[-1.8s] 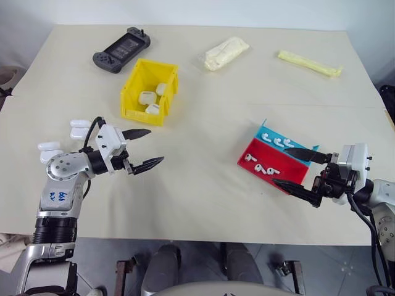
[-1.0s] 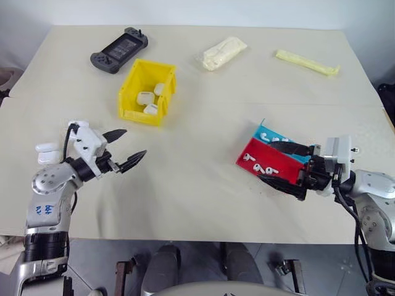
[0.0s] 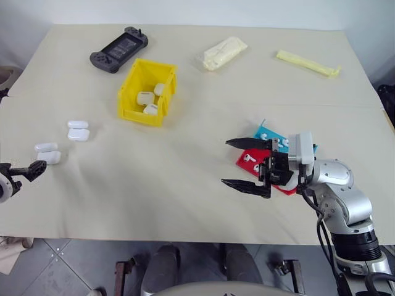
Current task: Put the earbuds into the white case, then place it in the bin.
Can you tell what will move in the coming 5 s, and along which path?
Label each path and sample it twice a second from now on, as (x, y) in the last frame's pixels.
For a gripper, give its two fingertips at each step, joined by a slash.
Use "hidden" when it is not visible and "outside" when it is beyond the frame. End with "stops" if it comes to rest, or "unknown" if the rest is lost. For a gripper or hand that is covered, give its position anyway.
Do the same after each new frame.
white earbud charging case: (48, 154) (46, 155) (48, 153) (49, 151) (49, 150) (48, 154) (59, 155) (59, 155) (55, 155) stops
white earbud: (287, 143) (282, 140) (281, 140) (281, 140) (281, 140) (278, 139) (282, 141) (282, 141) (281, 140) stops
left gripper: (11, 165)/(46, 162) (29, 157)/(62, 163) (38, 151)/(69, 160) (39, 148)/(69, 160) (45, 149)/(70, 160) (43, 152)/(67, 163) (48, 179)/(73, 188) (39, 158)/(65, 169) (41, 149)/(65, 160) (45, 150)/(70, 161) (50, 153)/(74, 163)

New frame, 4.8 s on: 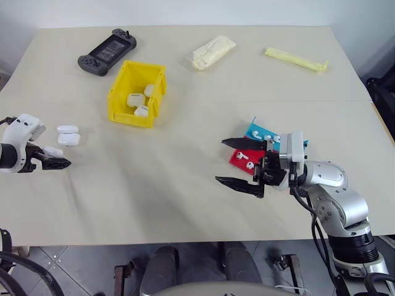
white earbud charging case: (51, 156) (60, 156) (88, 156) (178, 151) (215, 149) (226, 158) (226, 161) (225, 162) (226, 162) (225, 161) (225, 159)
white earbud: (278, 139) (279, 139) (280, 139) hidden (290, 144) (291, 145) (294, 146) hidden hidden hidden hidden
left gripper: (46, 152)/(72, 163) (57, 153)/(79, 163) (87, 151)/(104, 164) (180, 140)/(192, 164) (220, 135)/(227, 164) (233, 145)/(238, 175) (232, 147)/(238, 178) (232, 149)/(237, 178) (232, 149)/(238, 179) (231, 148)/(237, 177) (231, 146)/(237, 175)
right gripper: (221, 141)/(215, 177) (224, 140)/(218, 176) (232, 138)/(226, 174) (265, 139)/(255, 174) (305, 155)/(289, 187) (307, 161)/(294, 192) (279, 165)/(272, 191) (277, 164)/(275, 180) (276, 165)/(273, 179) (276, 165)/(273, 176) (275, 166)/(272, 176)

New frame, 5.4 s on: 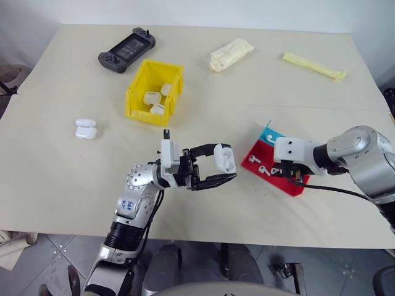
white earbud charging case: (225, 159) (230, 161) (233, 158) (233, 156) (232, 154) (231, 154) (232, 154) (235, 152) (235, 153) (231, 154) (230, 154)
white earbud: (276, 171) (277, 156) (263, 142) (249, 141) (238, 142) (236, 142) (237, 144) (241, 144) (242, 146) (236, 145) (234, 145)
left gripper: (231, 146)/(237, 175) (238, 149)/(242, 178) (240, 146)/(244, 176) (239, 144)/(243, 173) (237, 143)/(243, 172) (235, 143)/(241, 172) (236, 144)/(242, 172) (239, 142)/(246, 170) (239, 142)/(245, 171) (236, 143)/(241, 171) (234, 144)/(239, 172)
right gripper: (274, 166)/(272, 175) (276, 153)/(272, 162) (262, 137)/(257, 146) (247, 136)/(242, 144) (237, 136)/(232, 144) (235, 136)/(230, 145) (237, 138)/(232, 148) (240, 138)/(235, 149) (242, 140)/(237, 151) (236, 138)/(232, 149) (233, 138)/(229, 149)

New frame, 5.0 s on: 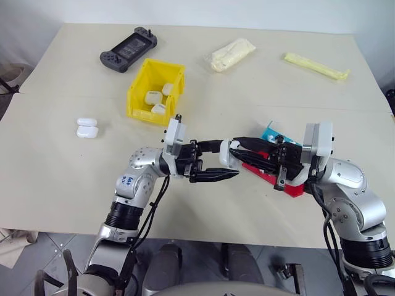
white earbud charging case: (230, 154) (224, 153) (218, 157) (221, 161) (224, 160) stops
white earbud: (234, 145) (229, 149) (222, 153) (224, 156) (228, 155) stops
left gripper: (234, 144)/(239, 172) (233, 143)/(234, 170) (227, 147)/(228, 175) (228, 150)/(230, 178) (231, 149)/(234, 177) stops
right gripper: (233, 138)/(229, 149) (261, 135)/(251, 163) (318, 149)/(302, 176) (315, 137)/(302, 162) (294, 132)/(287, 152) (289, 137)/(285, 147) (289, 137)/(286, 147) (288, 138)/(285, 146) (289, 138)/(286, 147) (290, 139)/(288, 147) (292, 138)/(290, 145)

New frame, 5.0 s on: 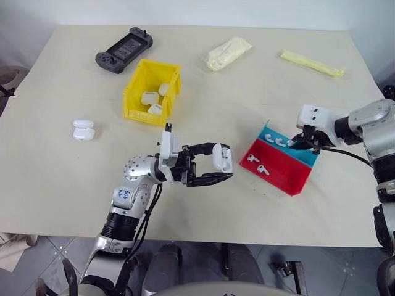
white earbud charging case: (222, 158) (225, 155) (231, 148) (230, 147) (227, 145) (225, 142) (228, 142) (216, 155) (226, 166) (229, 170) (226, 164)
white earbud: (226, 153) (229, 150) (234, 142) (233, 142) (231, 139) (228, 138) (232, 138) (219, 150) (230, 160) hidden hidden
white earbud: (291, 143) (284, 132) (240, 144) (236, 146) (233, 146) (230, 147) (233, 149) (220, 161) (230, 171) hidden hidden
left gripper: (230, 147)/(233, 175) (233, 144)/(236, 172) (238, 137)/(241, 165) (237, 137)/(241, 164) (234, 135)/(238, 162) (231, 133)/(234, 159) (235, 131)/(240, 158) (222, 145)/(225, 169) (231, 155)/(232, 179) (234, 158)/(235, 183) (230, 152)/(231, 177)
right gripper: (291, 140)/(289, 147) (283, 130)/(280, 137) (242, 142)/(235, 150) (237, 144)/(231, 152) (235, 144)/(228, 152) (230, 141)/(225, 152) (250, 139)/(244, 162) (293, 154)/(285, 167) (245, 151)/(244, 155) (231, 162)/(230, 166) (252, 165)/(251, 168)

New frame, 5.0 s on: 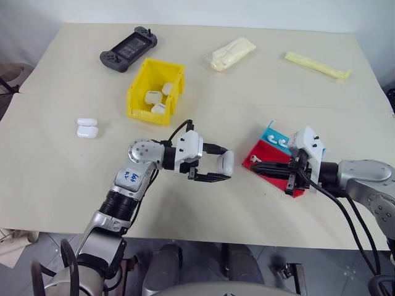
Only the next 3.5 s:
white earbud charging case: (226, 164) (223, 166) (219, 169) (193, 153) (148, 108) (147, 75) (150, 89) (151, 97)
left gripper: (230, 152)/(231, 177) (228, 154)/(229, 179) (223, 157)/(224, 181) (194, 142)/(200, 164) (141, 102)/(159, 112) (139, 76)/(157, 86) (137, 125)/(149, 147) (136, 154)/(144, 184)
right gripper: (252, 165)/(251, 168) (229, 158)/(228, 161) (229, 165)/(228, 168) (272, 150)/(266, 159) (292, 148)/(270, 180) (286, 143)/(266, 174) (278, 146)/(263, 178) (272, 147)/(261, 181)

